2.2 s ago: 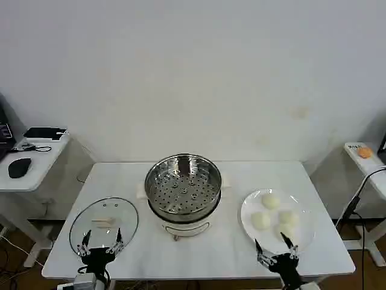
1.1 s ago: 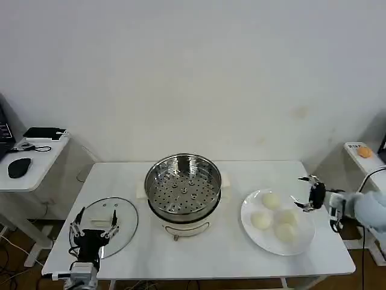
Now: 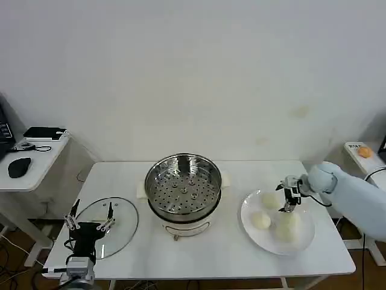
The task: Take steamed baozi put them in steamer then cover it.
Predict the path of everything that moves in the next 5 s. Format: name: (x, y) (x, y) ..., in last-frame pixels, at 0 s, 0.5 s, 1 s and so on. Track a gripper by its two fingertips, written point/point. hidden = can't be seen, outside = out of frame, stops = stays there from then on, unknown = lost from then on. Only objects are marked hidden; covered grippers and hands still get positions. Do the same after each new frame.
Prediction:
white baozi: (271, 201) (270, 201) (271, 199) (271, 188) (248, 160) (221, 149) (186, 162) (179, 166) stops
robot's left gripper: (83, 197)/(111, 200) (84, 197)/(112, 200) (84, 197)/(112, 199) (83, 196)/(111, 199) (80, 194)/(108, 196) (75, 193)/(103, 196) (70, 194)/(99, 196) (70, 195)/(99, 197) (70, 195)/(99, 196) (75, 194)/(103, 196) (80, 189)/(109, 192)
robot's right gripper: (275, 211)/(273, 194) (271, 212)/(269, 196) (273, 208)/(271, 195) (274, 194)/(272, 180) (251, 158)/(247, 143) (205, 161)/(197, 147) (185, 173)/(173, 163) (185, 173)/(172, 166) (186, 175)/(170, 166) (193, 166)/(176, 155) (234, 166)/(222, 150)

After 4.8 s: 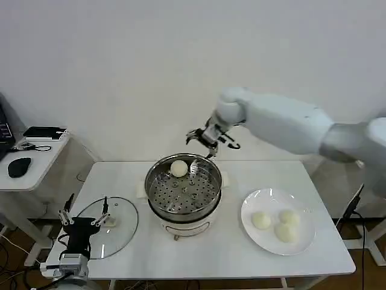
white baozi: (261, 220) (261, 220) (261, 220) (261, 220) (260, 220) (260, 215) (257, 192) (223, 164) (176, 172) (164, 184) (164, 187)
robot's left gripper: (78, 192)/(106, 194) (84, 187)/(112, 191) (87, 189)/(114, 193) (85, 190)/(112, 194) (82, 190)/(109, 194) (82, 190)/(109, 193) (83, 188)/(110, 191) (77, 186)/(105, 189) (72, 186)/(100, 189) stops
robot's right gripper: (213, 161)/(198, 147) (262, 190)/(252, 171) (273, 220)/(265, 201) (270, 231)/(265, 212) (260, 230)/(256, 214) (261, 225)/(258, 210) (257, 194)/(254, 178) (209, 170)/(207, 154) (169, 186)/(168, 170) (161, 195)/(162, 179) (164, 190)/(164, 172)

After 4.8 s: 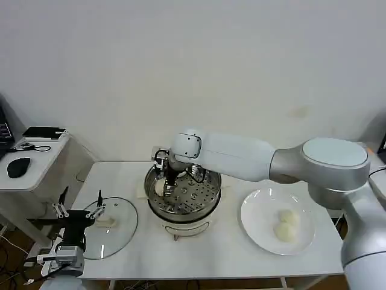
white baozi: (285, 232) (285, 232) (285, 232) (285, 232) (285, 232) (285, 232) (286, 231) (283, 214) (262, 177) (220, 165) (190, 183)
robot's left gripper: (72, 185)/(100, 188) (74, 185)/(102, 188) (79, 186)/(108, 189) (86, 190)/(113, 193) (84, 192)/(111, 195) (82, 193)/(110, 196) (83, 193)/(110, 196) (81, 191)/(109, 194) (78, 190)/(106, 193) (79, 195)/(106, 197) (75, 196)/(103, 198)
robot's right gripper: (161, 196)/(161, 177) (185, 180)/(183, 160) (249, 185)/(244, 164) (294, 229)/(286, 207) (294, 245)/(286, 224) (289, 244)/(282, 224) (285, 242)/(280, 227) (284, 227)/(278, 211) (264, 178)/(260, 163) (214, 172)/(206, 157) (191, 198)/(179, 185)

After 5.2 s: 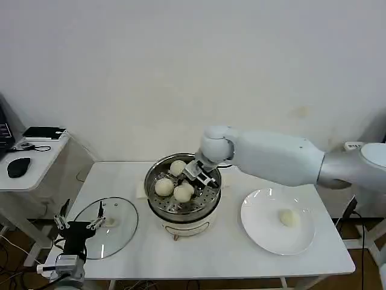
white baozi: (183, 193) (183, 199) (183, 203) stops
white baozi: (288, 218) (288, 218) (288, 218) (288, 218) (288, 218) (288, 218) (288, 218) (288, 216) (286, 199) (260, 170) (209, 163)
robot's left gripper: (73, 197)/(101, 199) (71, 198)/(100, 199) (73, 197)/(101, 199) (77, 195)/(104, 197) (82, 190)/(110, 193) (85, 192)/(113, 196) (84, 193)/(111, 196) (83, 193)/(111, 196) (81, 192)/(108, 195) (82, 191)/(109, 194) (78, 190)/(106, 193)
robot's right gripper: (188, 204)/(176, 192) (190, 212)/(177, 201) (191, 208)/(174, 195) (205, 178)/(194, 160) (269, 195)/(262, 175) (294, 222)/(289, 202) (292, 227)/(288, 208) (288, 226)/(285, 211) (289, 216)/(286, 202) (258, 176)/(256, 161) (201, 169)/(201, 154)

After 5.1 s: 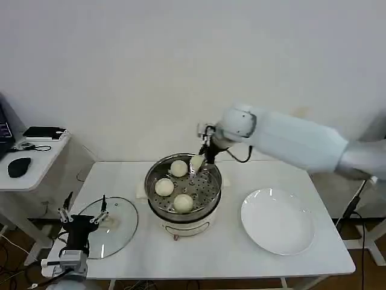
white baozi: (198, 163) (195, 179) (197, 181) stops
robot's left gripper: (76, 190)/(104, 193) (75, 190)/(103, 193) (74, 191)/(103, 193) (74, 191)/(102, 193) (77, 193)/(105, 195) (77, 199)/(104, 202) (88, 207)/(107, 216) (97, 217)/(104, 229) (98, 212)/(101, 224) (103, 204)/(104, 213) (105, 209)/(105, 209)
robot's right gripper: (195, 173)/(196, 158) (191, 188)/(192, 174) (194, 193)/(195, 175) (196, 186)/(197, 167) (198, 171)/(203, 152) (202, 138)/(219, 123) (268, 162)/(290, 157) (298, 185)/(322, 184) (309, 198)/(334, 198) (312, 205)/(338, 206) (313, 205)/(339, 207)

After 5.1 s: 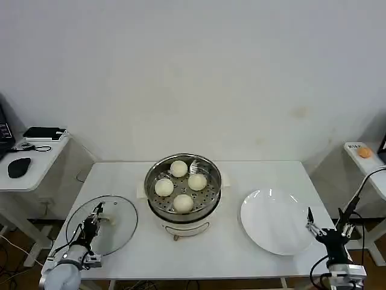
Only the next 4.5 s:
round glass lid: (101, 226) (95, 215) (94, 195) (112, 180) (139, 175) (163, 174) (175, 177) (182, 182) stops
robot's left gripper: (105, 208)/(105, 208) (101, 202)/(101, 202) (91, 177)/(91, 177) (110, 159)/(110, 159) (137, 153)/(137, 153) (164, 152)/(164, 152) (178, 157)/(178, 157) (184, 161)/(184, 161) (185, 155)/(187, 171) (181, 154)/(183, 170)
robot's right gripper: (313, 205)/(339, 206) (305, 205)/(330, 205) (293, 210)/(318, 208) (287, 215)/(311, 211) (277, 222)/(300, 218) (270, 224)/(293, 220) (266, 226)/(288, 221) (265, 227)/(287, 222) (263, 228)/(285, 222) (261, 228)/(282, 223)

